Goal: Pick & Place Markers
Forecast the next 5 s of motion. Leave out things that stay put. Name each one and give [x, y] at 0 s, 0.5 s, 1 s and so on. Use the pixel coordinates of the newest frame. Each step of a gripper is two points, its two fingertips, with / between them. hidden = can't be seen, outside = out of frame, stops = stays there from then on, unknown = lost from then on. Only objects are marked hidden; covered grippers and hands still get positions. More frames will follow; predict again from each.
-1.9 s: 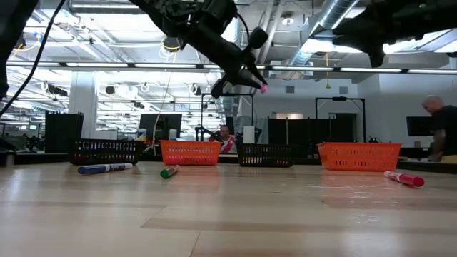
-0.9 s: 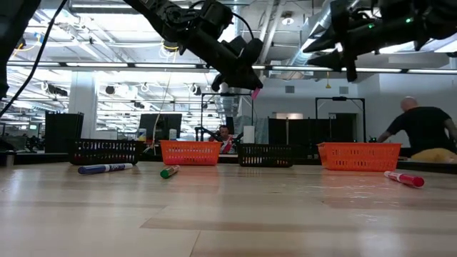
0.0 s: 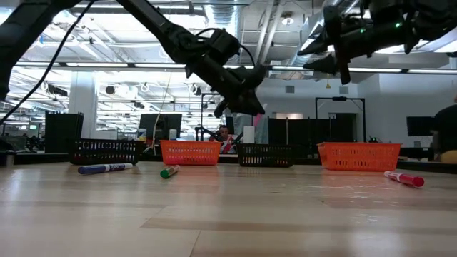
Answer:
pink highlighter: [258, 116] [268, 99] [267, 88] [266, 77] [266, 74] [266, 75] [269, 79] [272, 87] [277, 94] [275, 103] [268, 120]
robot's left gripper: [261, 115]/[263, 113] [268, 98]/[271, 96] [267, 75]/[269, 72] [266, 75]/[268, 72] [266, 75]/[269, 71] [266, 75]/[268, 72] [266, 77]/[269, 72] [260, 90]/[270, 76] [250, 106]/[263, 94] [215, 75]/[225, 61] [187, 58]/[194, 41]
robot's right gripper: [297, 56]/[302, 66] [284, 71]/[289, 88] [267, 65]/[272, 83] [255, 64]/[259, 81] [258, 67]/[260, 77] [259, 71]/[259, 72] [261, 74]/[261, 74] [265, 81]/[265, 82] [267, 90]/[268, 91] [268, 92]/[269, 93] [256, 119]/[256, 120]

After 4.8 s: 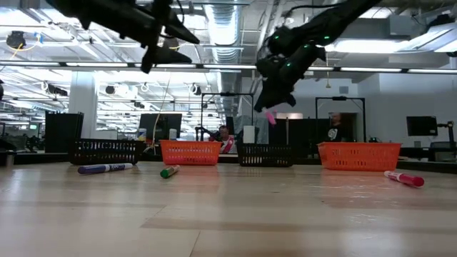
pink highlighter: [268, 114] [268, 129] [268, 138] hidden hidden hidden hidden hidden hidden hidden hidden
robot's left gripper: [193, 61]/[200, 45] [187, 60]/[193, 42] [187, 59]/[193, 42] [187, 58]/[193, 41] [187, 58]/[194, 41] [187, 59]/[193, 41] [190, 54]/[193, 35] [190, 51]/[193, 29] [194, 71]/[200, 46] [175, 114]/[191, 91] [171, 113]/[188, 89]
robot's right gripper: [256, 109]/[256, 110] [258, 133]/[258, 133] [258, 143]/[258, 143] [256, 142]/[258, 143] [258, 108]/[259, 111] [305, 75]/[307, 80] [306, 57]/[307, 59] [337, 37]/[336, 43] [365, 17]/[362, 25] [383, 20]/[380, 29] [383, 24]/[380, 32]

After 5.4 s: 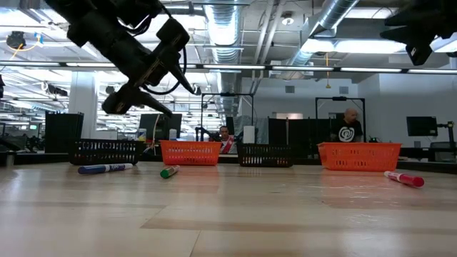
blue marker: [105, 168] [105, 168] [105, 168] [105, 168] [105, 168] [105, 168] [105, 168] [103, 168] [126, 147] [189, 98] [219, 71]
robot's left gripper: [174, 116]/[192, 94] [124, 127]/[148, 117] [102, 157]/[129, 154] [102, 162]/[129, 160] [106, 162]/[133, 160] [102, 164]/[130, 162] [92, 176]/[117, 176] [103, 176]/[110, 176] [119, 155]/[123, 154] [194, 101]/[197, 99] [220, 71]/[222, 68]
robot's right gripper: [384, 27]/[380, 36] [384, 27]/[381, 36] [384, 25]/[380, 34] [383, 23]/[380, 32] [383, 23]/[380, 32] [383, 23]/[380, 32] [383, 23]/[380, 32] [383, 23]/[380, 32] [383, 23]/[380, 32] [383, 23]/[380, 32] [365, 36]/[363, 47]

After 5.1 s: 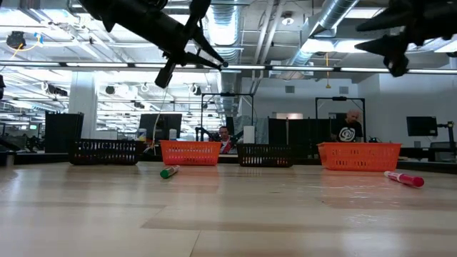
blue marker: [223, 66] [231, 53] [231, 51] [231, 49] [231, 47] [229, 45] [229, 47] [256, 63] [282, 78] [308, 94] [328, 112]
robot's left gripper: [221, 68]/[223, 64] [227, 54]/[229, 50] [229, 50]/[230, 46] [229, 48]/[230, 45] [229, 48]/[231, 44] [229, 47]/[231, 43] [228, 51]/[232, 41] [226, 58]/[235, 33] [222, 45]/[230, 20] [208, 78]/[219, 58] [203, 87]/[214, 67]
robot's right gripper: [357, 34]/[355, 48] [314, 26]/[312, 50] [268, 38]/[269, 60] [234, 32]/[233, 56] [226, 30]/[224, 50] [225, 43]/[225, 45] [226, 48]/[226, 50] [228, 54]/[228, 55] [246, 69]/[246, 71] [305, 99]/[305, 99] [349, 129]/[349, 129]

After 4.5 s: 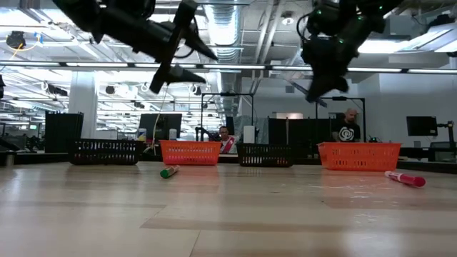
blue marker: [308, 94] [328, 112] [347, 131] [359, 143] hidden hidden hidden hidden hidden hidden hidden
robot's left gripper: [208, 78]/[219, 58] [203, 87]/[214, 67] [204, 85]/[215, 65] [205, 84]/[215, 64] [205, 84]/[215, 64] [205, 83]/[216, 63] [205, 83]/[216, 63] [206, 83]/[216, 62] [202, 85]/[213, 60] [200, 87]/[211, 62] [199, 89]/[210, 66]
robot's right gripper: [305, 99]/[305, 99] [349, 129]/[349, 129] [365, 148]/[365, 148] [372, 148]/[372, 148] [366, 150]/[366, 149] [364, 146]/[365, 144] [356, 114]/[359, 114] [356, 87]/[359, 89] [354, 74]/[357, 78] [370, 55]/[375, 63] [392, 87]/[401, 93]

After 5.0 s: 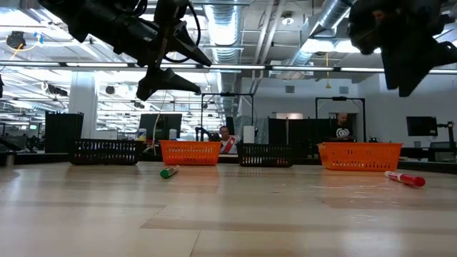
red marker: [404, 178] [404, 178] [404, 178] [402, 177] [397, 175] [392, 172] [362, 86] [336, 12] hidden [359, 107] [353, 131]
robot's left gripper: [199, 89]/[210, 66] [200, 88]/[209, 66] [202, 85]/[209, 65] [202, 82]/[209, 61] [202, 81]/[209, 59] [202, 81]/[209, 59] [203, 81]/[209, 59] [203, 80]/[210, 57] [208, 71]/[214, 47] [210, 65]/[216, 40] [212, 62]/[217, 36]
robot's right gripper: [393, 90]/[402, 95] [397, 116]/[412, 118] [396, 146]/[413, 146] [388, 178]/[405, 176] [386, 186]/[400, 185] [383, 179]/[383, 179] [345, 112]/[345, 112] outside [349, 48]/[349, 48] [346, 105]/[346, 105] [344, 132]/[345, 132]

